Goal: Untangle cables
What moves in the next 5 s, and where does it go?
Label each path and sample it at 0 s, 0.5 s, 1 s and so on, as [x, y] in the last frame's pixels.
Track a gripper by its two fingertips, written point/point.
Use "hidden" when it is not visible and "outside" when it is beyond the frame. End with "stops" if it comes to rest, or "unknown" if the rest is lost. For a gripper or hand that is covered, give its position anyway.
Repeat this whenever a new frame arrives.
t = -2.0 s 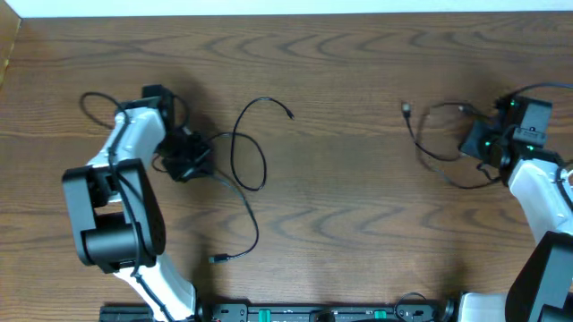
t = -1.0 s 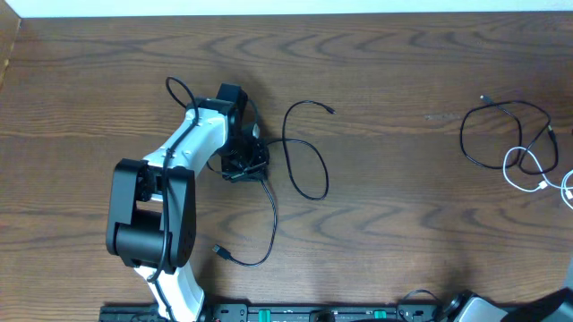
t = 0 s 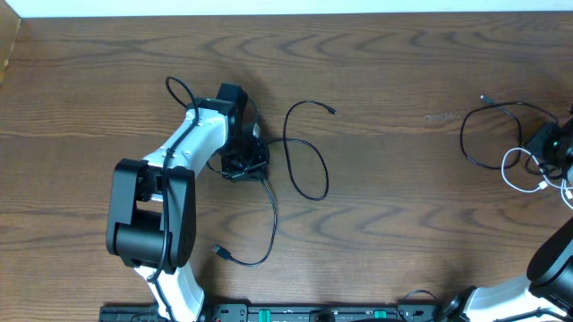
black USB cable: [282, 176] [284, 176] [298, 169] [313, 169] [316, 177] [337, 165] [372, 137] [408, 109] [414, 170] [369, 188] [369, 188]
black USB cable: [510, 137] [545, 140] [564, 147] [565, 149] [565, 148] hidden hidden hidden hidden hidden [565, 148]
white USB cable: [540, 178] [547, 165] [555, 153] [557, 149] [557, 148] [557, 148] [557, 148] [557, 148] hidden hidden [557, 148]
robot's left gripper: [265, 178]/[267, 177] [266, 178]/[267, 177] [284, 158]/[286, 158] [310, 142]/[311, 142] [325, 146]/[326, 147] [329, 147]/[330, 147] [286, 140]/[301, 144] [279, 137]/[295, 141] [279, 137]/[294, 140] [279, 137]/[295, 140] [279, 150]/[296, 153]
robot's right gripper: [544, 138]/[544, 138] outside outside [413, 107]/[440, 107] [331, 141]/[356, 117] [331, 131]/[331, 131] [389, 93]/[389, 93] [430, 120]/[430, 120] [433, 162]/[434, 162] [420, 137]/[420, 137] [409, 185]/[424, 190]

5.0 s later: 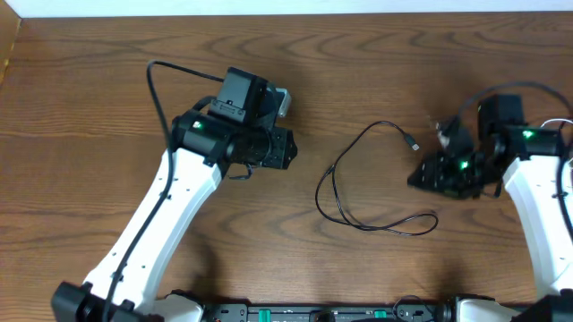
black USB cable: [369, 188] [368, 187] [364, 183] [406, 83] [470, 63] [519, 103] [525, 127] [516, 137] stops
robot's left gripper: [279, 150]/[296, 153] [283, 157]/[300, 159] [283, 157]/[300, 159] [283, 157]/[300, 160] [283, 157]/[300, 160] [283, 157]/[300, 160] [280, 157]/[302, 160] [258, 135]/[283, 139] [203, 146]/[229, 140] [194, 169]/[220, 161] [174, 180]/[220, 169]
robot's right gripper: [409, 185]/[424, 190] [401, 231]/[420, 241] [408, 200]/[408, 200] [428, 62]/[428, 62] [561, 21]/[561, 21] outside outside [502, 98]/[525, 110] [421, 137]/[464, 141] [419, 147]/[465, 148] [430, 177]/[481, 176]

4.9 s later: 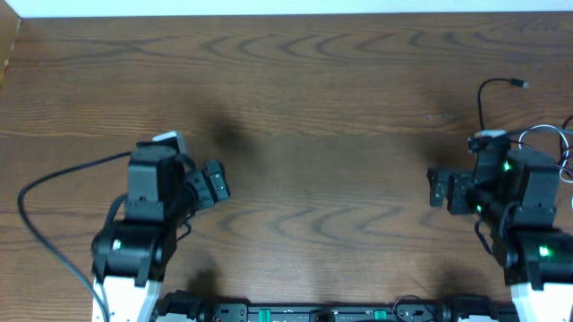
robot's right gripper: [430, 172]/[480, 170] [429, 187]/[479, 186] [436, 192]/[488, 191] [451, 181]/[509, 181] [450, 174]/[510, 172] [447, 168]/[507, 165] [431, 176]/[484, 172] [426, 182]/[478, 178] stops

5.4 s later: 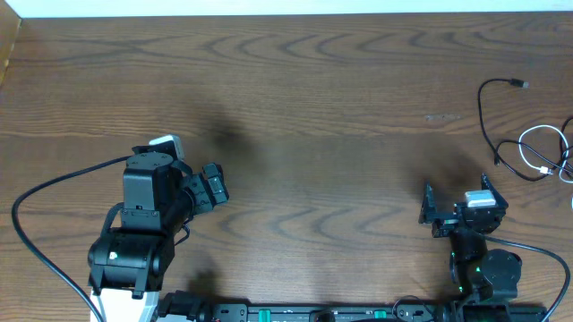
robot's left gripper: [174, 180]/[220, 169] [172, 186]/[218, 175] [157, 194]/[207, 186] [150, 181]/[201, 177] [151, 174]/[201, 171] [148, 175]/[200, 172] [162, 181]/[211, 182] [163, 182]/[211, 182] [164, 183]/[211, 181] [174, 181]/[221, 183] [174, 181]/[221, 183]

